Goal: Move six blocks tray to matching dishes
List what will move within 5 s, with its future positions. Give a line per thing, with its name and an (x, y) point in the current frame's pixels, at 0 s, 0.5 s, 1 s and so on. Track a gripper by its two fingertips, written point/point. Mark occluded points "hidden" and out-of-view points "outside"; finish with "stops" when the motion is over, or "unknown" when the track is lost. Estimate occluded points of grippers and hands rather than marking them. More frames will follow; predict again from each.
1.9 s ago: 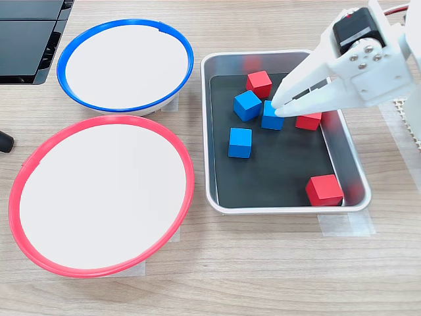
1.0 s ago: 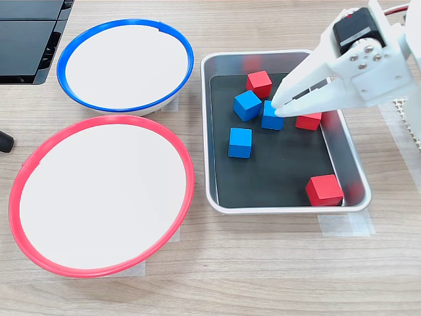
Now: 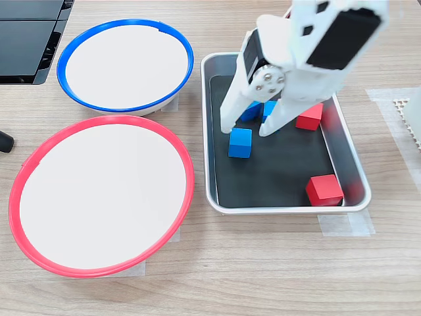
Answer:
blue block: (240, 143) (260, 140) (203, 65) (129, 78) (114, 86) (114, 86) (114, 86) (114, 86) (112, 85) stops
blue block: (273, 115) (273, 115) (273, 115) (273, 115) (273, 115) (273, 115) (261, 98) (159, 66) (149, 74) (139, 82) (133, 86)
blue block: (247, 106) (247, 106) (247, 106) (247, 106) (247, 106) (247, 106) (240, 105) (240, 105) (240, 105) (240, 105) (227, 100)
gripper: (256, 137)/(229, 134) (265, 144)/(241, 146) (219, 60)/(208, 60) (153, 74)/(132, 81) (271, 71)/(270, 80) (277, 105)/(276, 125) (262, 94)/(260, 102) (166, 65)/(157, 68) (226, 53)/(225, 53) (255, 101)/(230, 107) (249, 99)/(239, 101)

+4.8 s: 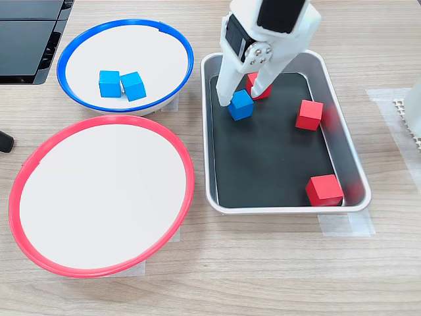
blue block: (240, 105) (207, 93) (175, 81) (142, 68) hidden hidden hidden hidden (142, 68) stops
red block: (259, 85) (259, 85) (258, 84) (258, 84) (215, 119) (173, 154) (135, 184) (116, 191) (97, 199) (93, 200) (93, 200)
red block: (309, 115) (309, 115) (309, 115) (309, 115) (309, 115) (309, 115) (309, 115) (309, 115) (309, 115) (258, 118) (194, 121)
gripper: (251, 100)/(229, 106) (248, 75)/(239, 77) (159, 40)/(135, 34) (269, 49)/(268, 49) (268, 82)/(244, 83) (206, 80)/(194, 81) (152, 168)/(127, 186) (282, 94)/(282, 94) (308, 82)/(306, 99) (305, 99)/(304, 117) (256, 104)/(252, 111)

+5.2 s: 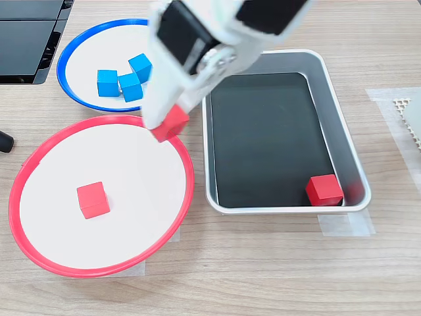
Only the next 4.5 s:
red block: (93, 200) (87, 203) (87, 203) (87, 203) (87, 203) (87, 203) (87, 203) (78, 201) stops
red block: (168, 122) (116, 185) (114, 188) (114, 188) (114, 188) (114, 188) (114, 188) (114, 181) stops
red block: (324, 191) (324, 191) (324, 191) (324, 191) (324, 191) (327, 191) (176, 145) (116, 210) stops
gripper: (180, 117)/(169, 121) (140, 158)/(122, 165) (304, 131)/(304, 131) (328, 160)/(305, 167) (335, 175)/(305, 185) (329, 186)/(317, 189) (178, 142)/(167, 144) (109, 181)/(80, 197) (203, 47)/(203, 47) (280, 107)/(280, 107)

